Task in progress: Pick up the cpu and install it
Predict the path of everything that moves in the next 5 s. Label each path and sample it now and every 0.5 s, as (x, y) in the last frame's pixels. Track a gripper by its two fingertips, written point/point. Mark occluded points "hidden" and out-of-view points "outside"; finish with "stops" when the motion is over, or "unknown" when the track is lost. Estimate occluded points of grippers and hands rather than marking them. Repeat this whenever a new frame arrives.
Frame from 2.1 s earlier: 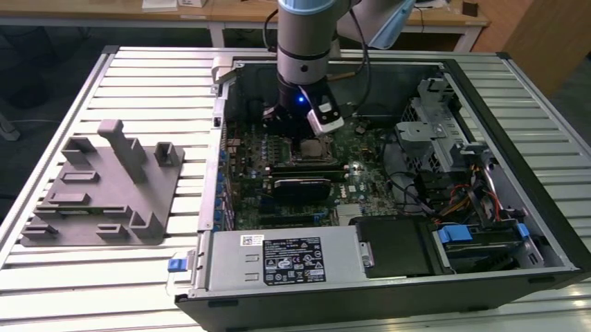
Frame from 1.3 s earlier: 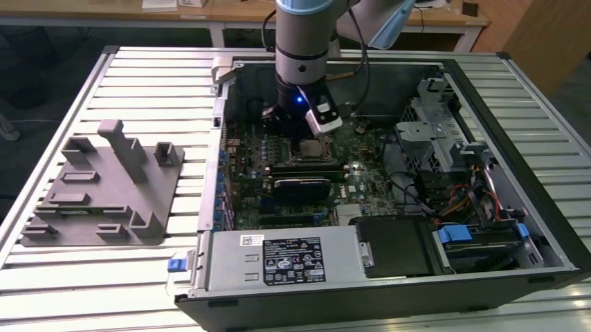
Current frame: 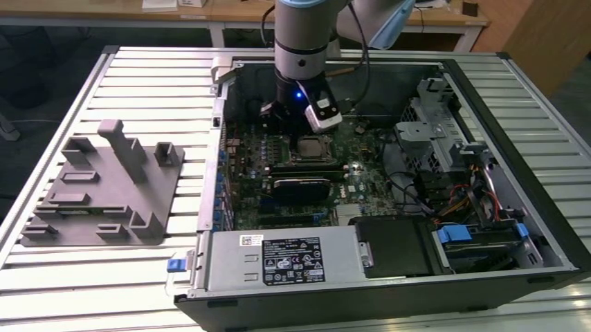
gripper: (293, 146)/(293, 146) (293, 141)/(293, 141) (294, 137)/(293, 137) (294, 137)/(293, 137) (294, 137)/(294, 137) (299, 137)/(299, 137) (307, 137)/(307, 137) stops

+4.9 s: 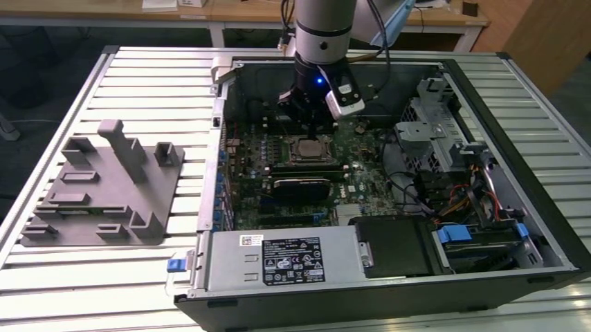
gripper: (311, 137)/(311, 137) (311, 137)/(311, 137) (310, 137)/(310, 137) (306, 137)/(305, 137) (299, 137)/(299, 137) (292, 137)/(292, 137) (285, 137)/(284, 137) (279, 137)/(279, 137) (275, 137)/(275, 137) (272, 135)/(272, 135) (272, 132)/(271, 132)

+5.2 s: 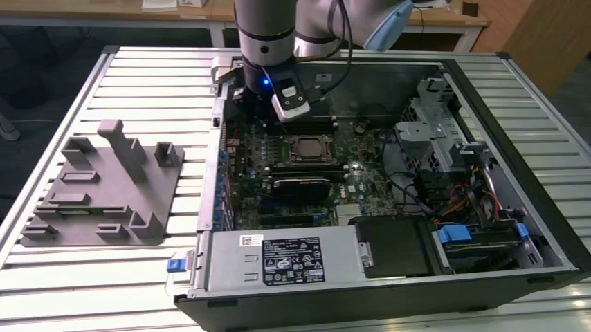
gripper: (271, 131)/(271, 131) (271, 128)/(271, 128) (271, 127)/(271, 127) (271, 126)/(271, 126) (271, 124)/(271, 124) (271, 122)/(271, 122) (270, 120)/(270, 120) stops

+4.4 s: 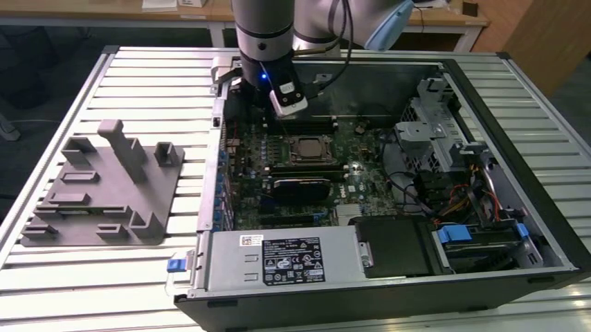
metal CPU socket lever: (282, 126) (284, 126) (286, 125) (288, 125) (290, 125) (293, 126) (297, 127) (301, 129) stops
gripper: (270, 117)/(269, 117) (272, 117)/(271, 117) (278, 117)/(277, 117) (284, 117)/(284, 117) (284, 117)/(284, 117) (288, 117)/(287, 117) (291, 118)/(290, 118) (293, 118)/(292, 118) (296, 119)/(296, 119) (298, 120)/(298, 120) (301, 122)/(300, 121)

